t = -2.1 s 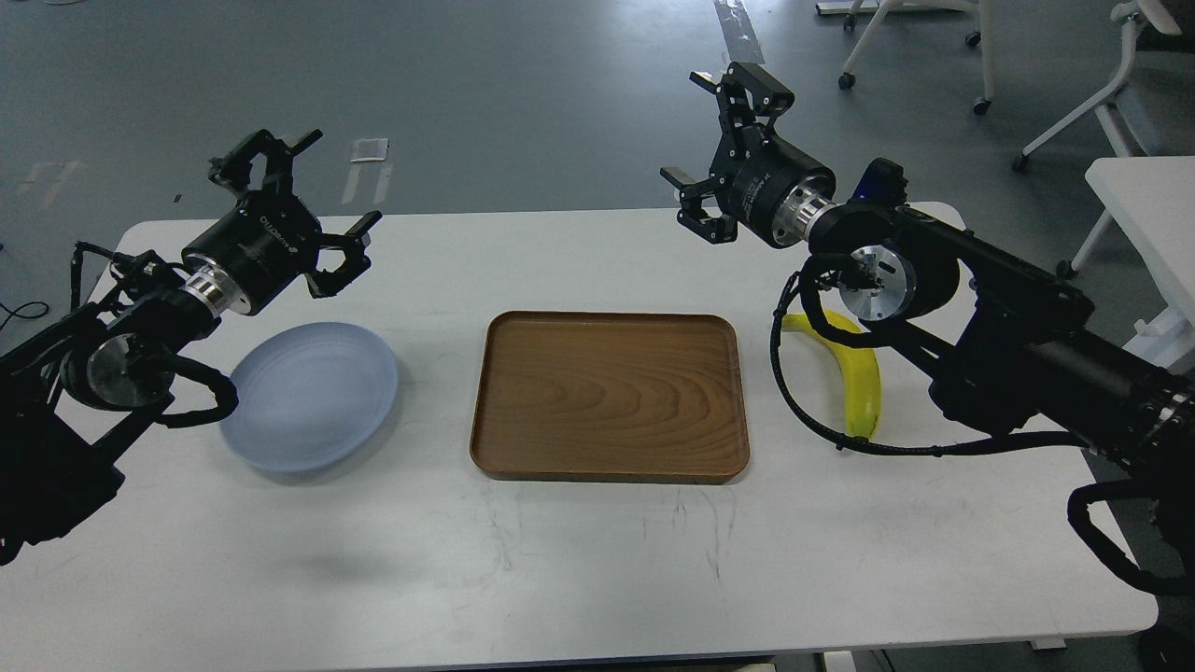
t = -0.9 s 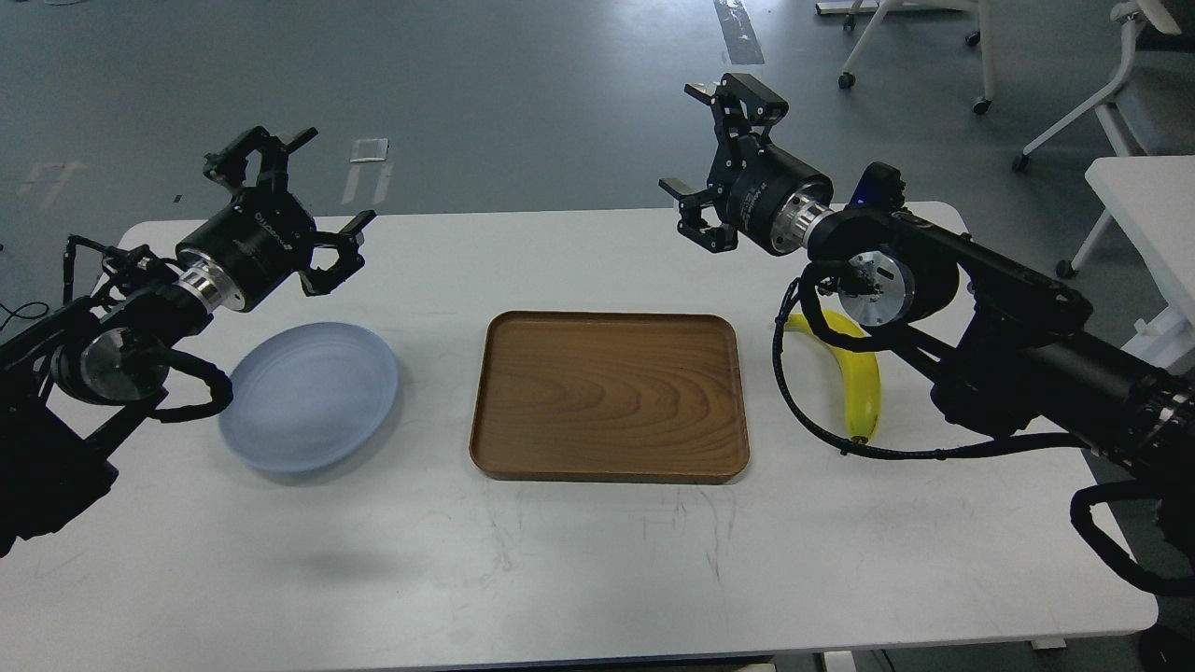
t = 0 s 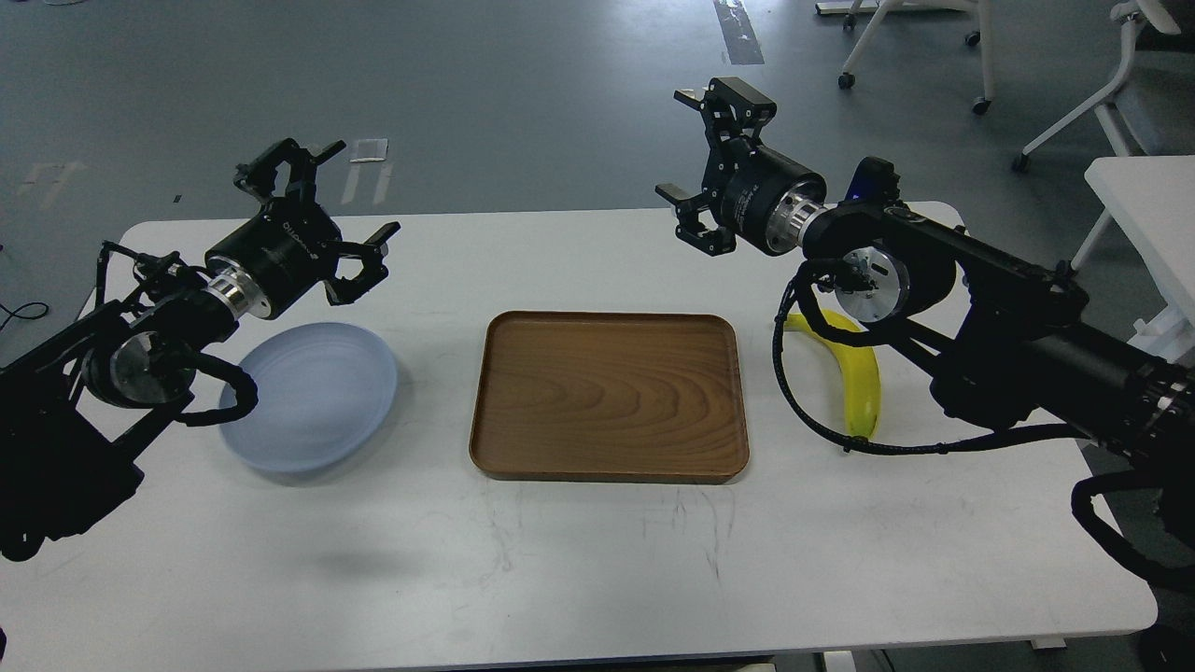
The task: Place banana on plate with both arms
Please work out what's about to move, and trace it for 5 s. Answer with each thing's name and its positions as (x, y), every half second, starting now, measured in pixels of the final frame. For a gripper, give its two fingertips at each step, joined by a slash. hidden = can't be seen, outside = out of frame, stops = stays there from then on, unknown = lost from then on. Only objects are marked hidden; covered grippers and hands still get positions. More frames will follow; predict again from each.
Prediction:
light blue plate: (310, 398) (310, 398) (310, 398) (310, 398) (310, 398) (310, 398) (310, 398) (311, 398) (337, 353) (416, 317) (547, 317)
robot's left gripper: (334, 139)/(389, 212) (330, 147)/(371, 223) (367, 174)/(334, 216) (291, 243)/(235, 264) (215, 359)/(145, 367) (255, 378)/(190, 384) (252, 383)/(214, 385) (238, 387)/(238, 387) (252, 363)/(252, 363) (327, 275)/(327, 275) (511, 261)/(511, 261)
robot's right gripper: (682, 95)/(661, 182) (653, 107)/(635, 194) (697, 111)/(676, 196) (727, 112)/(705, 196) (731, 109)/(710, 192) (735, 114)/(714, 196) (738, 115)/(717, 197) (743, 121)/(722, 202) (743, 122)/(721, 203) (741, 108)/(719, 191) (773, 91)/(748, 175)

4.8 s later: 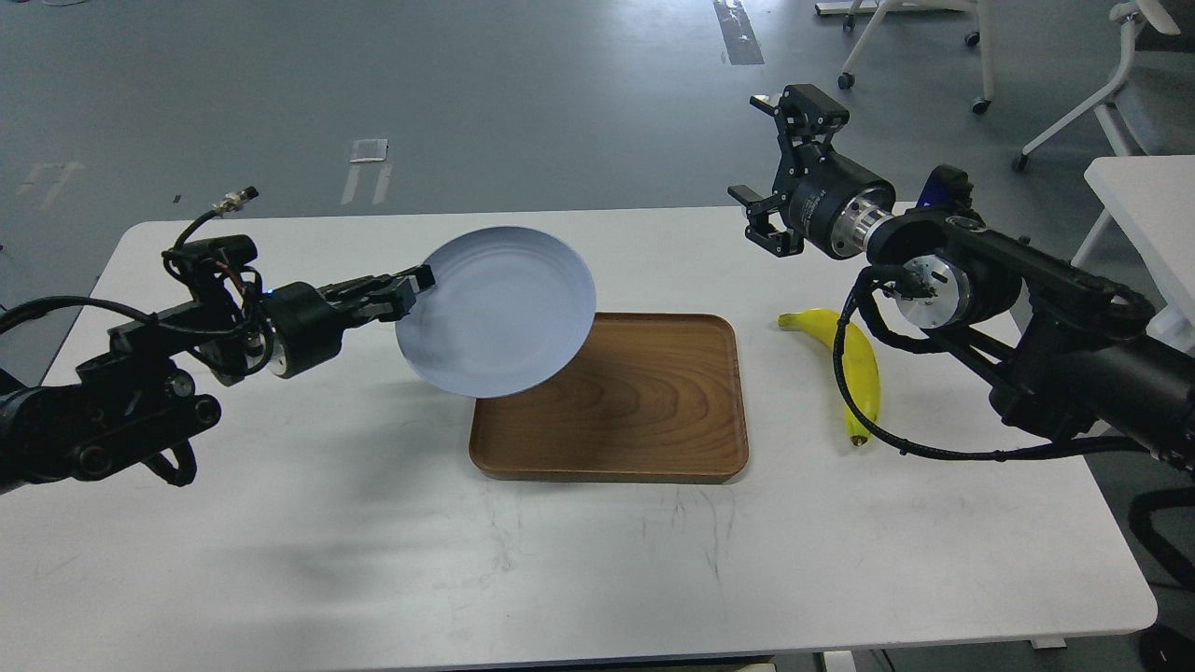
light blue plate: (495, 312) (614, 323) (654, 340) (633, 354) (620, 384) (623, 395) stops
robot's left gripper: (424, 271)/(424, 271) (552, 273)/(552, 273) (601, 295)/(601, 295) (571, 310)/(571, 310) (575, 337)/(549, 334) (544, 258)/(494, 265) (441, 66)/(468, 152) (408, 72)/(463, 154) (395, 88)/(455, 167) (395, 98)/(454, 177) (377, 98)/(438, 176)
robot's right gripper: (757, 101)/(733, 184) (818, 71)/(788, 156) (839, 57)/(806, 144) (839, 55)/(806, 142) (840, 56)/(807, 144) (841, 56)/(807, 143) (804, 59)/(773, 148) (776, 65)/(750, 152) (876, 118)/(922, 154) (960, 272)/(1025, 278) (877, 318)/(934, 322)

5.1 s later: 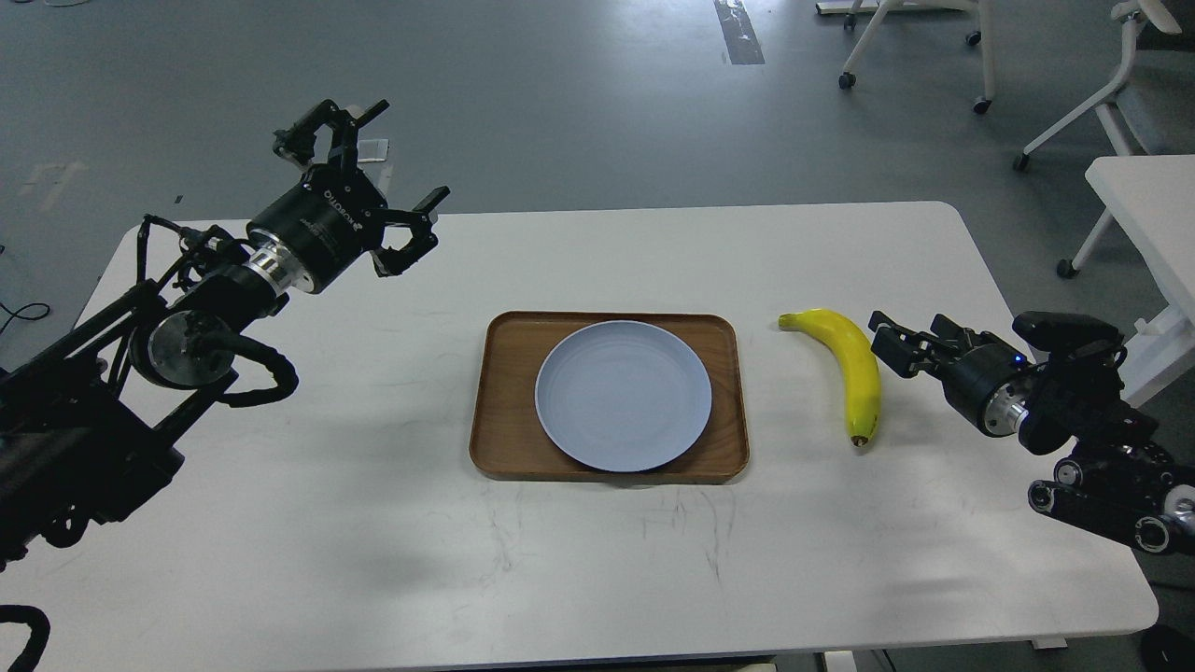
yellow banana: (848, 364) (848, 364) (848, 364) (848, 364) (842, 362) (819, 313) (795, 263) (704, 237) (572, 308) (592, 319) (628, 343)
robot's right gripper: (876, 319)/(933, 323) (869, 343)/(923, 346) (858, 344)/(911, 347) (851, 354)/(901, 356) (843, 366)/(862, 367) (845, 361)/(845, 361) (835, 303)/(835, 303) (708, 233)/(708, 233) (579, 310)/(579, 310) (583, 339)/(583, 339) (646, 342)/(646, 342)

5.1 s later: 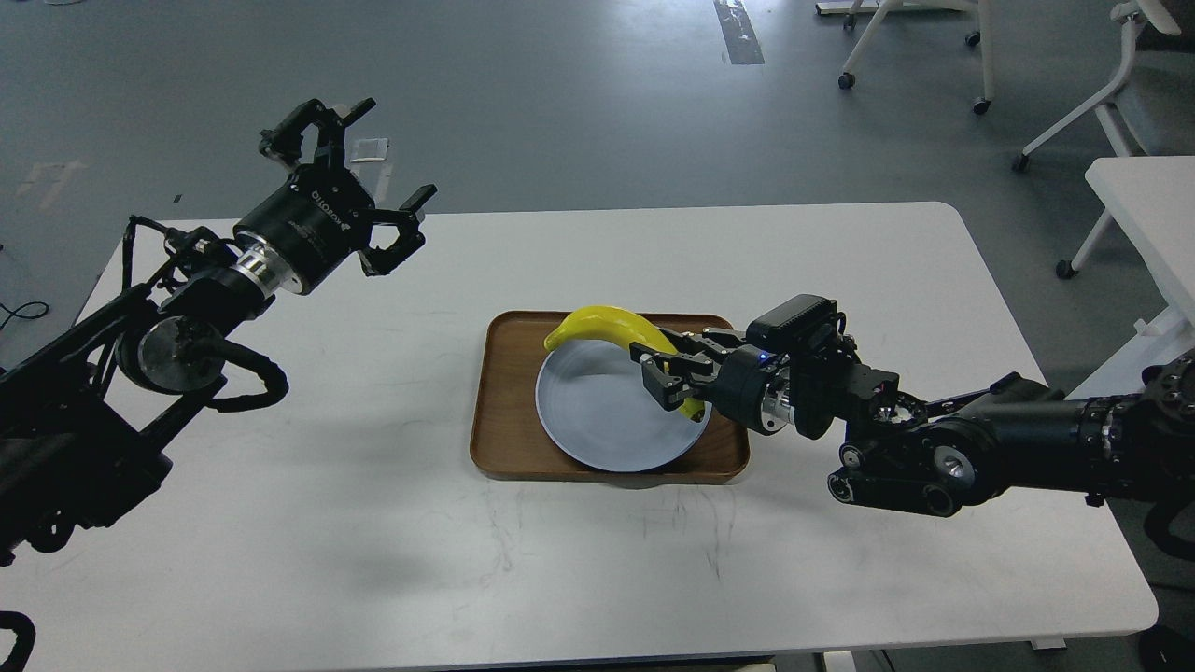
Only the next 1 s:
yellow banana: (635, 347) (635, 360) (633, 373)
robot's right gripper: (646, 345)/(646, 345) (633, 366)/(688, 339) (639, 255)/(698, 247)

